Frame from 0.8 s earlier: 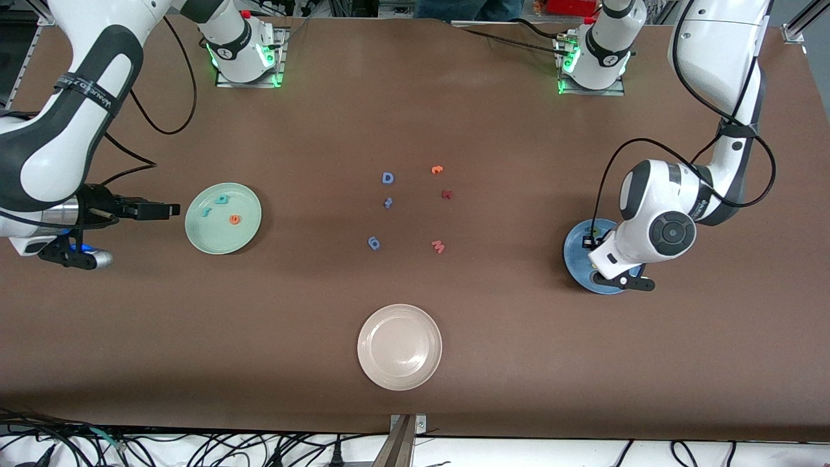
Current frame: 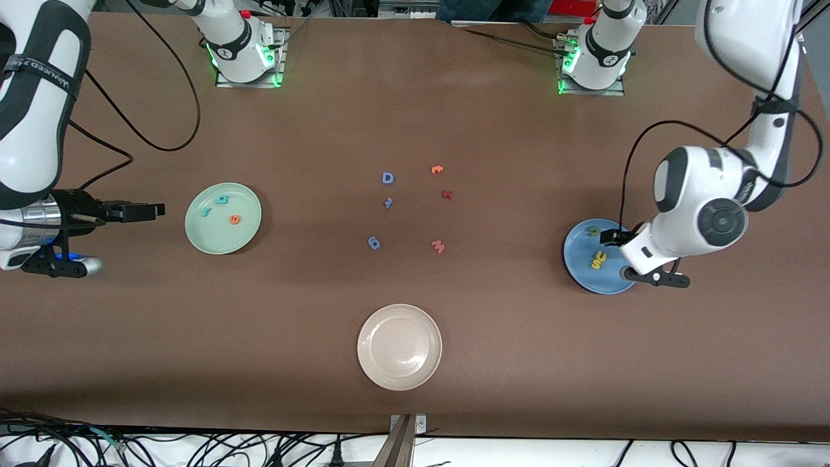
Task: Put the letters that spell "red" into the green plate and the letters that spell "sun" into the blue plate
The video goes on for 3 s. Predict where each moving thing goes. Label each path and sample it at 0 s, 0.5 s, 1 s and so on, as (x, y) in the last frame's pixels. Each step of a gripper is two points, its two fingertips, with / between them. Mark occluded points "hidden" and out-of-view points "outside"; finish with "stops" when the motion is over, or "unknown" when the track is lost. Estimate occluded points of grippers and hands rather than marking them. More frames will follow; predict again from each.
robot's left gripper: (606, 242)/(644, 248) (660, 205)/(701, 214) (711, 176)/(758, 187) (721, 169)/(773, 181) (709, 171)/(762, 182) (707, 187)/(761, 197) (710, 186)/(764, 196)
robot's right gripper: (126, 206)/(164, 209) (90, 214)/(136, 213) (74, 213)/(121, 213) (83, 211)/(131, 209) (94, 212)/(142, 211) stops

